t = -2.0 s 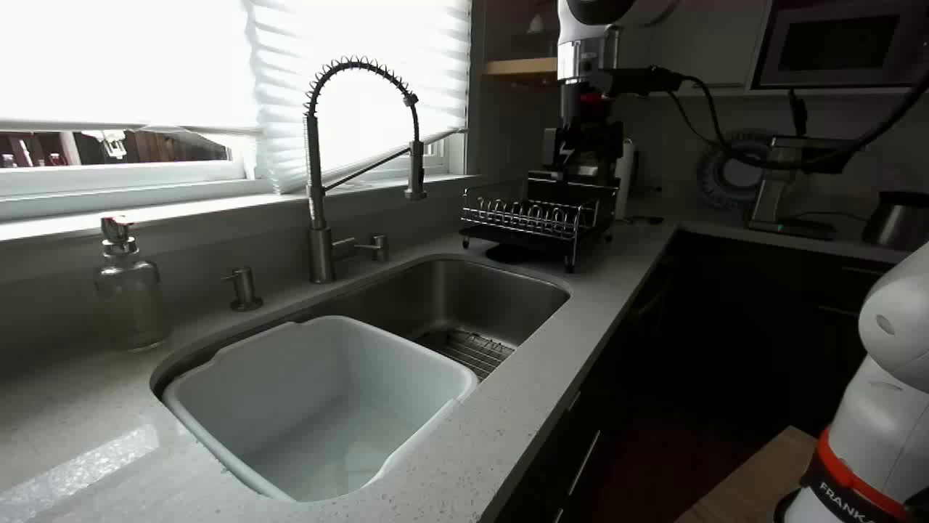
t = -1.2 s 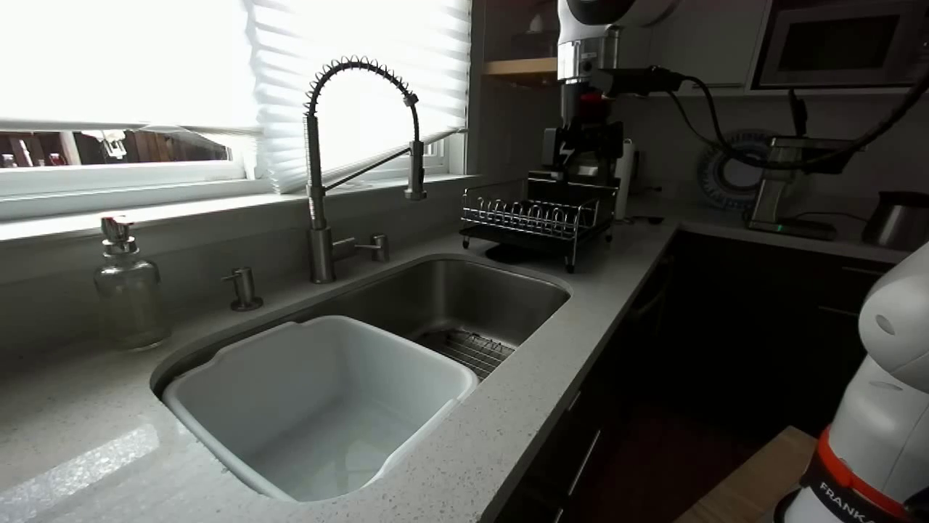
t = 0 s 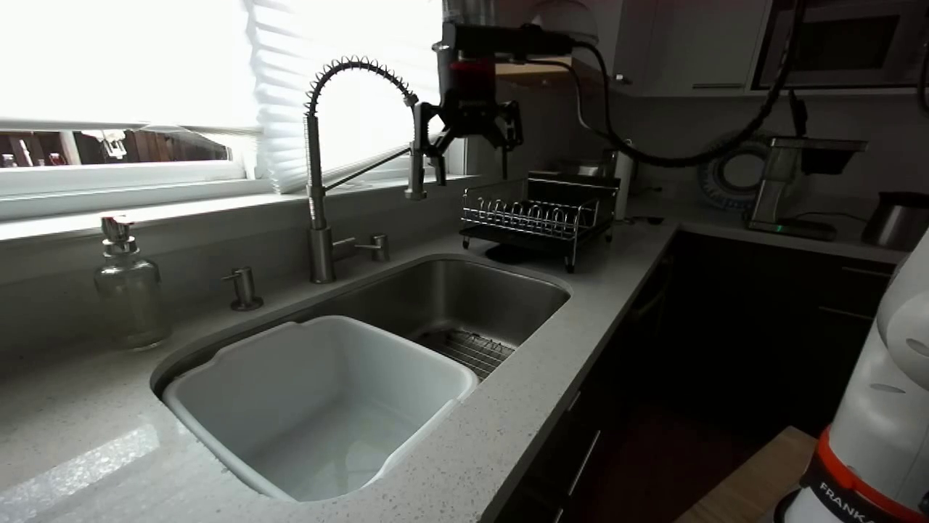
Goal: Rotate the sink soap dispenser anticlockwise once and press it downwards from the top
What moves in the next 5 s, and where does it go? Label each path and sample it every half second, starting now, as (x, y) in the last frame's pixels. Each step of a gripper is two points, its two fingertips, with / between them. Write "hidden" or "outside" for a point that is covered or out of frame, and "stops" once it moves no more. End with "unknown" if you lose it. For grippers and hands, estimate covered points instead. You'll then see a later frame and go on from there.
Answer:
gripper: (502, 179)/(448, 186) (448, 185)/(387, 187) (447, 182)/(385, 184) (399, 227)/(337, 226) (341, 263)/(283, 254) (290, 278)/(235, 262) (267, 291)/(210, 274) (271, 294)/(213, 280) (286, 286)/(231, 275) stops

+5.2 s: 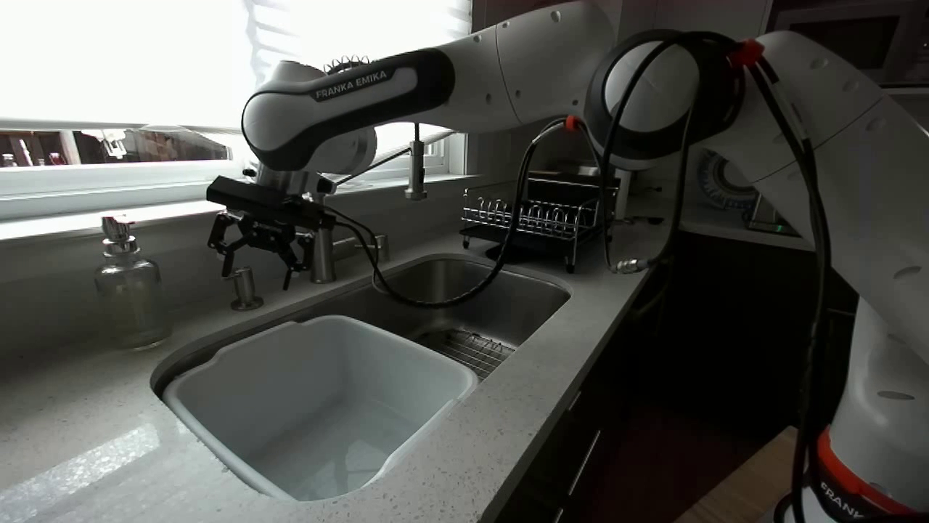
gripper: (286, 287)/(231, 275) (291, 292)/(235, 283) (306, 288)/(251, 283) (290, 261)/(232, 257) (290, 260)/(232, 255) (277, 260)/(240, 262) (242, 259)/(238, 259) (240, 264)/(240, 264) stops

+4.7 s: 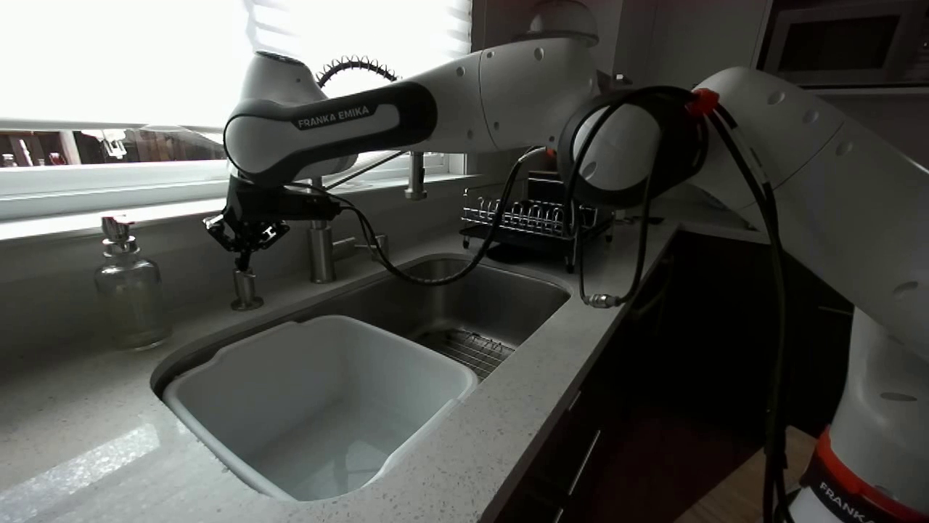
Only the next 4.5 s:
gripper: (244, 266)/(243, 266) (244, 269)/(244, 269) (245, 270)/(244, 270) (245, 271)/(244, 271) (244, 272)/(243, 272) (242, 267)/(241, 267) (233, 267)/(233, 267) (220, 226)/(220, 226) (250, 187)/(220, 184) (304, 143)/(240, 133)

